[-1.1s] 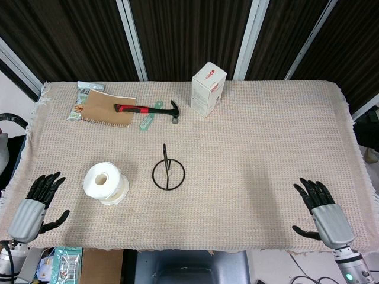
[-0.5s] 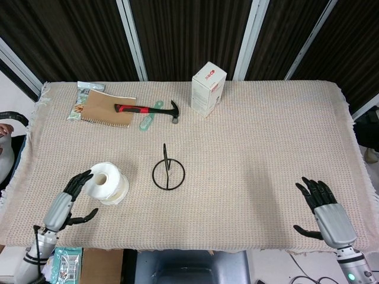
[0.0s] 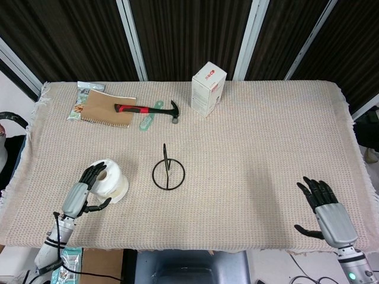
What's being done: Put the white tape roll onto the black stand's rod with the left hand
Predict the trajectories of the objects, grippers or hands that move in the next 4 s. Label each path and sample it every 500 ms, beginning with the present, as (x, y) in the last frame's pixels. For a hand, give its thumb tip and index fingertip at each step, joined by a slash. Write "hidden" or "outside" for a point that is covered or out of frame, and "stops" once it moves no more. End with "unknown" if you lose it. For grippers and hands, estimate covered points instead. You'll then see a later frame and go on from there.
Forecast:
white tape roll: (108, 181) (108, 178) (100, 169) (94, 146) (125, 131) (164, 135) (169, 138) (169, 142) (169, 163)
left robot hand: (111, 198)/(106, 166) (111, 190)/(107, 163) (101, 178)/(99, 159) (94, 160)/(89, 138) (124, 149)/(121, 124) (167, 154)/(170, 130) (174, 156)/(179, 133) (174, 159)/(180, 132) (169, 162)/(174, 130)
right robot hand: (294, 225)/(297, 183) (296, 226)/(298, 183) (296, 227)/(298, 184) (296, 228)/(298, 185) (297, 228)/(299, 184) (301, 226)/(305, 182) (304, 225)/(309, 181) stops

